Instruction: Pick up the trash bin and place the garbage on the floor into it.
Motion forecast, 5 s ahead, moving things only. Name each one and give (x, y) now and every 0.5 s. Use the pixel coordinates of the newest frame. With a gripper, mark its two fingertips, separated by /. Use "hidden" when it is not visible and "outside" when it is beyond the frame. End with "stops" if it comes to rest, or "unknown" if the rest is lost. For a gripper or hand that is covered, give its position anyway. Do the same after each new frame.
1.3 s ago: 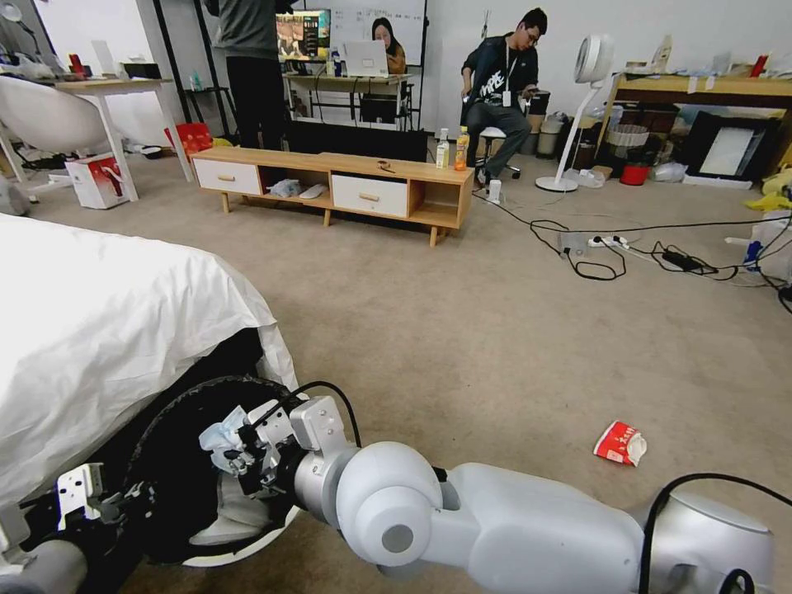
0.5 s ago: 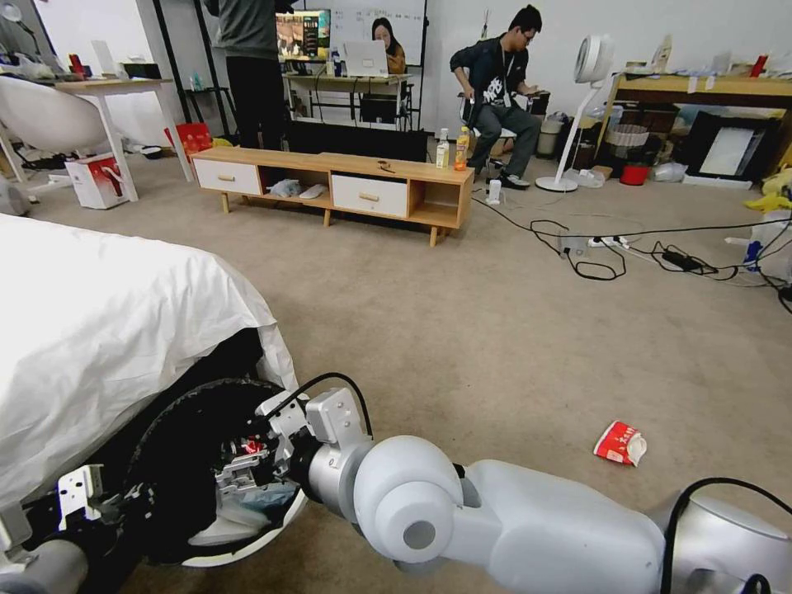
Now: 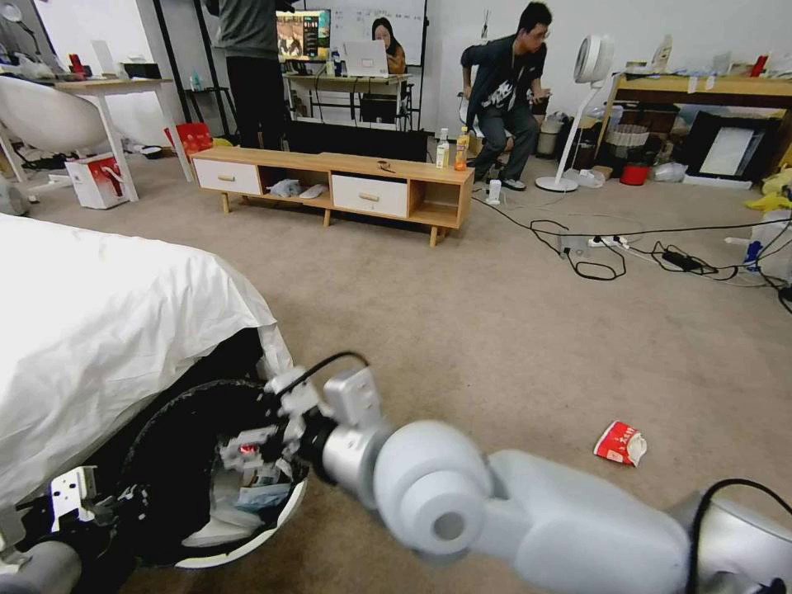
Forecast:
white trash bin with black liner: (213, 474) (208, 483) (203, 493) (198, 502) (198, 505) (196, 502) (196, 501) (197, 503) stops
light blue face mask: (262, 496) (257, 507) (251, 517) (245, 527) (245, 530) (244, 525) (243, 523) (244, 524) stops
robot's left gripper: (150, 481)/(152, 481) (130, 495)/(131, 495) (125, 510)/(126, 510) (130, 513)/(131, 512) (129, 517)/(131, 517) (129, 517)/(130, 516) (130, 514)/(131, 513) (132, 514)/(133, 513) (134, 517)/(135, 517) stops
robot's right gripper: (286, 396)/(220, 432) (393, 307)/(337, 323) (460, 305)/(407, 319) (429, 372)/(387, 408) (392, 398)/(364, 449) (388, 413)/(376, 467) (388, 438)/(380, 491) (399, 464)/(391, 517) (423, 469)/(415, 518) (421, 472)/(413, 521) (424, 479)/(417, 527)

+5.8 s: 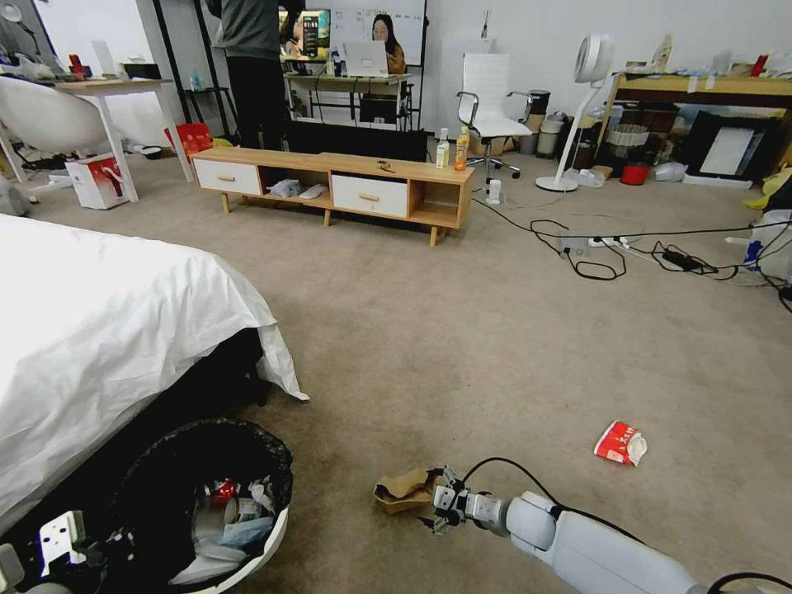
white trash bin with black liner: (199, 511) (200, 512) (200, 511) (203, 511) (206, 511) (209, 512) (209, 504) (212, 493) (215, 485) (216, 479) (217, 475)
light blue face mask: (246, 532) (249, 533) (249, 533) (251, 533) (254, 533) (255, 535) (256, 526) (259, 514) (262, 507) (265, 503) (265, 501)
brown paper bag: (407, 491) (407, 491) (407, 491) (411, 490) (414, 489) (417, 485) (428, 430) (402, 340) (332, 321) (249, 354) (200, 384)
robot's left gripper: (135, 525)/(136, 524) (135, 529)/(137, 528) (136, 527)/(137, 527) (138, 527)/(139, 526) (145, 527)/(146, 527) (146, 527)/(148, 526) (145, 518)/(146, 517) (148, 506)/(149, 505) (151, 488)/(152, 487) (155, 482)/(156, 481) (155, 480)/(156, 480)
robot's right gripper: (430, 473)/(420, 519) (429, 468)/(419, 512) (409, 465)/(399, 508) (395, 484)/(388, 510) (402, 507)/(402, 508) (403, 507)/(403, 508) (417, 449)/(417, 449) (399, 361)/(399, 361) (303, 281)/(303, 281) (209, 336)/(209, 337) (154, 393)/(154, 394)

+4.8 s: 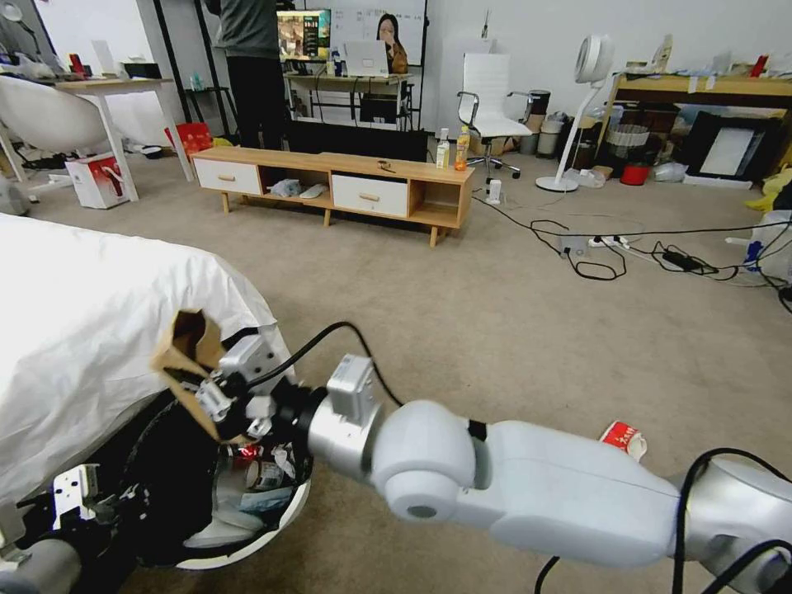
brown paper bag: (199, 374) (201, 398) (202, 423) (207, 441) (214, 454) (223, 464) (232, 471) (241, 479) stops
robot's left gripper: (155, 480)/(156, 479) (155, 480)/(156, 480) (157, 481)/(158, 481) (159, 481)/(160, 480) (160, 480)/(161, 479) (160, 481)/(162, 481) (158, 483)/(159, 482) (156, 483)/(157, 482) (153, 486)/(154, 485) (141, 507)/(143, 506) (141, 497)/(142, 497)
robot's right gripper: (174, 374)/(174, 374) (138, 416)/(138, 416) (171, 434)/(171, 434) (185, 446)/(184, 446) (194, 460)/(194, 461) (213, 451)/(188, 473) (229, 416)/(173, 462) (289, 318)/(229, 355) (385, 254)/(327, 275) (589, 216)/(523, 217) (709, 288)/(623, 283)

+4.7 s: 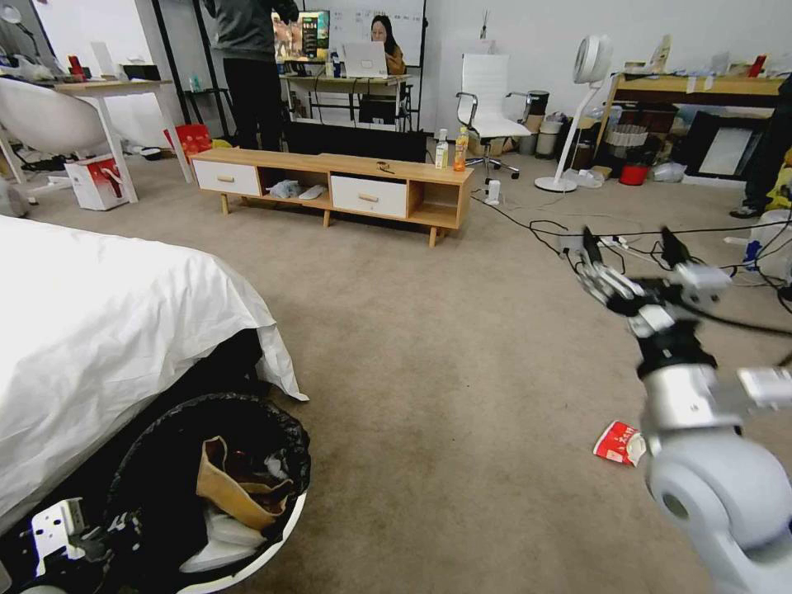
white trash bin with black liner: (208, 494) (213, 485) (218, 478) (219, 478) (219, 478) (219, 479) (217, 480) stops
brown paper bag: (240, 488) (246, 477) (251, 468) stops
crushed red paper cup: (620, 444) (620, 444) (620, 444) (600, 436) (565, 422) (488, 399) (464, 392) (464, 396) (475, 442) (484, 469) (488, 486)
robot's left gripper: (141, 505)/(142, 505) (148, 491)/(149, 490) (150, 483)/(151, 482) (153, 482)/(154, 482) (152, 482)/(154, 481) (152, 484)/(153, 483) (149, 486)/(150, 485) stops
robot's right gripper: (660, 232)/(583, 231) (748, 319)/(651, 309) (735, 344)/(639, 334) (723, 354)/(630, 344) (721, 357)/(628, 347) (716, 359)/(625, 351) (703, 360)/(613, 354) (688, 363)/(602, 358) (685, 365)/(599, 360) stops

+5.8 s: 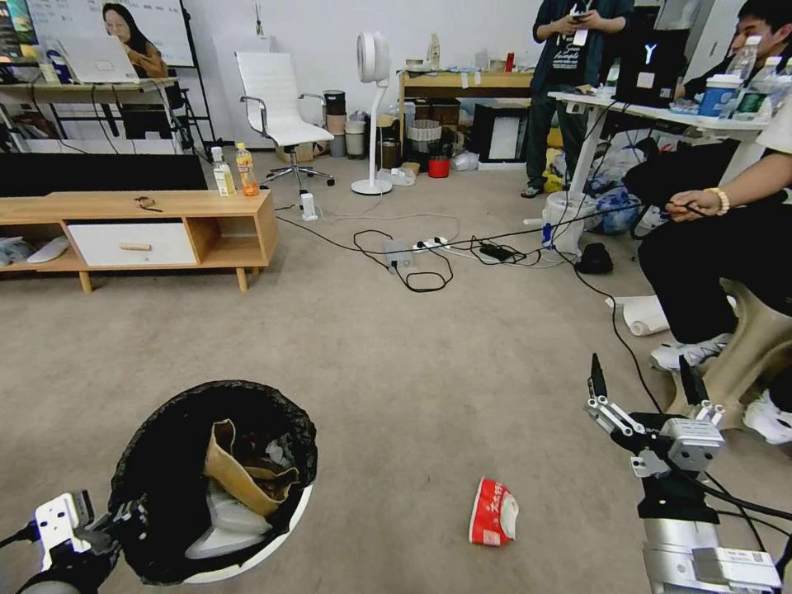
white trash bin with black liner: (213, 481) (212, 483) (210, 486) (203, 495) (199, 499) (196, 502) (193, 506) (190, 509) stops
brown paper bag: (246, 471) (246, 473) (243, 476) (235, 485) (230, 489) (226, 495) (222, 500) (219, 505) stops
robot's left gripper: (146, 490)/(147, 489) (146, 490)/(147, 489) (145, 493)/(146, 492) (138, 502)/(139, 501) (133, 506)/(134, 506) (132, 515)/(133, 515) (125, 521)/(127, 520) stops
robot's right gripper: (682, 365)/(596, 361) (674, 366)/(590, 363) (639, 404)/(570, 395) (577, 489)/(520, 474) (563, 523)/(509, 503) (544, 518)/(496, 500) (536, 522)/(492, 504) (527, 532)/(486, 515) (510, 530)/(470, 514) (514, 530)/(474, 514) (514, 533)/(479, 519)

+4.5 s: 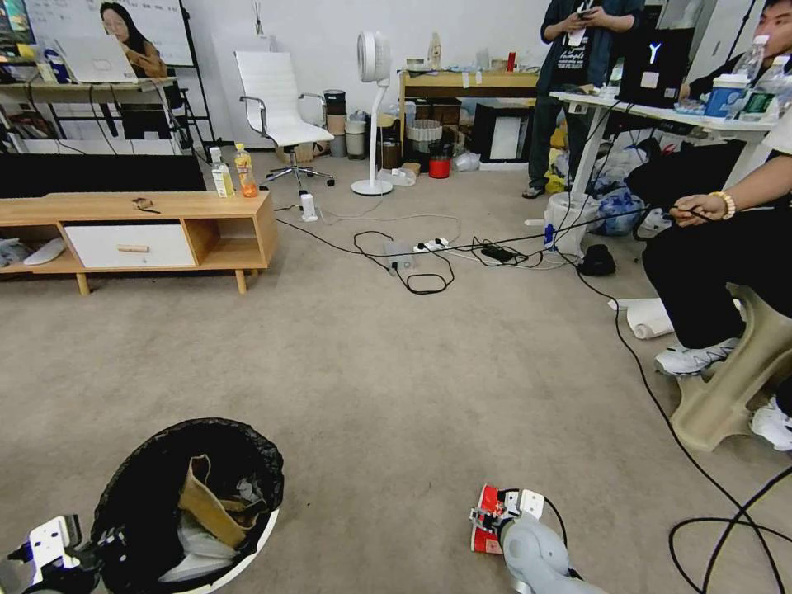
white trash bin with black liner: (188, 510) (188, 510) (189, 509) (190, 506) (189, 490) (194, 469) (208, 460) (212, 458) (214, 454) stops
brown paper bag: (217, 505) (217, 505) (218, 504) (219, 501) (218, 484) (228, 462) (242, 455) (246, 453) (248, 451) (249, 450) hidden
crushed red paper cup: (496, 520) (493, 521) (493, 523) (499, 512) (503, 439) (462, 344) (364, 293) (258, 327) (193, 402) (193, 434) (230, 447)
robot's left gripper: (123, 522)/(124, 522) (123, 523)/(125, 522) (125, 521)/(126, 521) (124, 520)/(126, 519) (124, 503)/(125, 503) (128, 481)/(130, 481) (148, 469)/(149, 469) (151, 466)/(153, 466) (153, 461)/(154, 460) stops
robot's right gripper: (514, 530)/(474, 514) (514, 533)/(479, 519) (503, 534)/(494, 531) (499, 524)/(499, 524) (517, 444)/(517, 444) (480, 352)/(480, 352) (385, 289)/(385, 289) (271, 323)/(271, 323) (209, 404)/(208, 404) (217, 428)/(216, 429) (248, 441)/(248, 441)

